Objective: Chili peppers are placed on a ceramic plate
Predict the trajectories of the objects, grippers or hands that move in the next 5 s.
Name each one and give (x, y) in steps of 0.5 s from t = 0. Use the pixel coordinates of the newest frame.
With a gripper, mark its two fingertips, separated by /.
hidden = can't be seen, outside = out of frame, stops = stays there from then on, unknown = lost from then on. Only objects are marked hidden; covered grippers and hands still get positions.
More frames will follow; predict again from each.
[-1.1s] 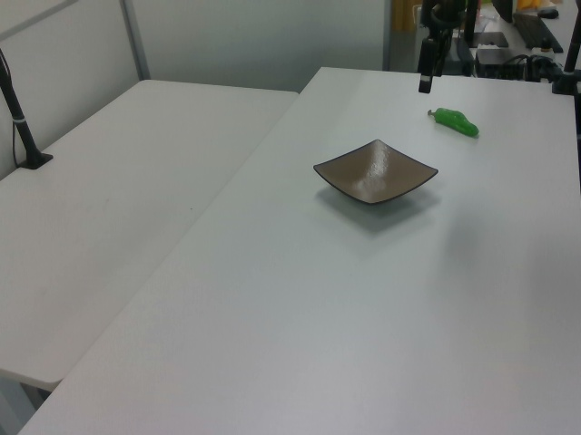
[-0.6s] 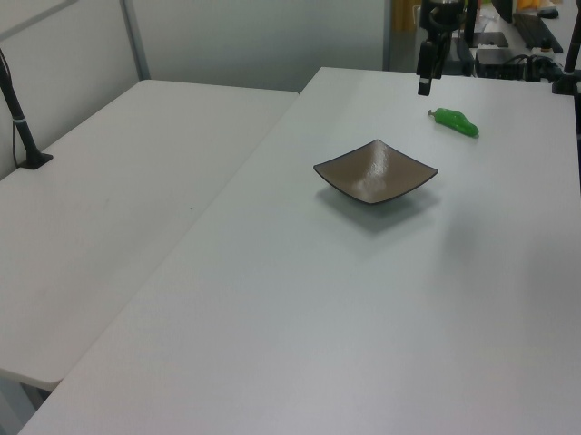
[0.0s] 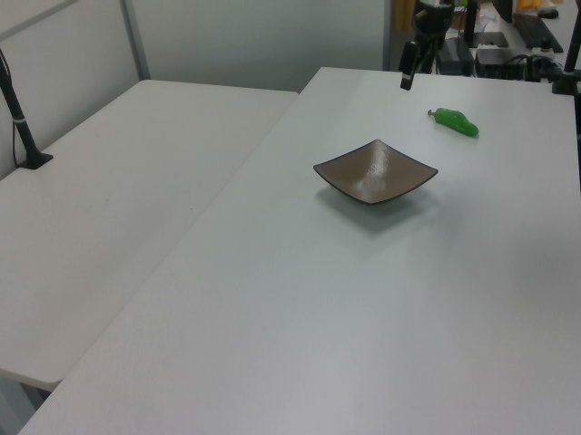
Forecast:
green chili pepper: (455, 121) (455, 121) (455, 121) (455, 121) (455, 121) (455, 121) (457, 121) (448, 114) (430, 103) (410, 101) (384, 124)
gripper: (424, 73)/(406, 89) (434, 64)/(410, 76) (437, 81)/(413, 92) (450, 97)/(426, 110) (461, 99)/(438, 114) (467, 111)/(446, 125) (460, 117)/(450, 124) (454, 111)/(445, 118) (437, 104)/(427, 110) (413, 100)/(402, 104) (386, 126)/(375, 130)

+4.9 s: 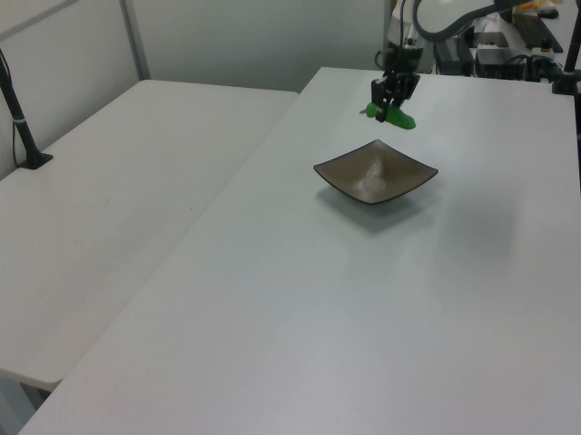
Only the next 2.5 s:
green chili pepper: (389, 115) (371, 149) (365, 173) stops
gripper: (392, 119)/(381, 122) (372, 152)/(359, 157) (374, 148)/(351, 157) (416, 116)/(403, 132) (446, 100)/(437, 116) (439, 98)/(428, 113)

